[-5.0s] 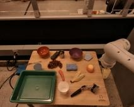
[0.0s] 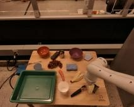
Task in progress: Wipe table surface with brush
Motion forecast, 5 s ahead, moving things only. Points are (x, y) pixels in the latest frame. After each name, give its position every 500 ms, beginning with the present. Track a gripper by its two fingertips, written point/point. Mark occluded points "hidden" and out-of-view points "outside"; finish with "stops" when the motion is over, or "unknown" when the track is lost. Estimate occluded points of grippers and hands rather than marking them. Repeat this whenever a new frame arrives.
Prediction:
robot's right gripper: (89, 93)/(82, 77) (87, 93)/(81, 78) (86, 94)/(80, 79) (86, 94)/(79, 79) (85, 94)/(79, 81) (82, 92)/(79, 84) (82, 86)/(81, 84) (83, 91)/(79, 83) (86, 94)/(79, 80) (87, 96)/(79, 82) (86, 96)/(79, 82)

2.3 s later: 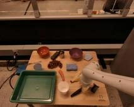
robot's right gripper: (83, 92)/(79, 83) (82, 88)/(80, 85) (82, 88)/(80, 83) (85, 93)/(79, 81) (86, 95)/(79, 81) (86, 96)/(79, 82) (86, 97)/(79, 83) (83, 93)/(80, 87) (82, 90)/(82, 89) (81, 89)/(80, 88) (82, 85)/(82, 84)

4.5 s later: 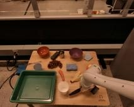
black-handled brush: (84, 91) (84, 89) (84, 88) (84, 86) (84, 85) (84, 84) (84, 82) (84, 81) (84, 80) (84, 81) (85, 81)
robot's right gripper: (81, 89)/(80, 88) (82, 85)/(82, 84) (83, 84)/(82, 84) (81, 84)/(81, 83) (83, 83)/(83, 82) (83, 82)/(83, 81) (83, 81)/(82, 80) (82, 79)/(81, 78) (81, 79)/(81, 78) (81, 79)/(81, 78) (82, 79)/(82, 79)

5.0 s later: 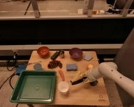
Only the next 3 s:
black-handled brush: (85, 81) (87, 84) (89, 86) (91, 88) (86, 90) (82, 91) (78, 92)
robot's right gripper: (82, 79)/(82, 79) (83, 80)/(83, 79) (86, 81)/(85, 80) (88, 86)/(87, 85) (83, 92)/(83, 91) (77, 94)/(76, 93) (74, 90)/(74, 89)

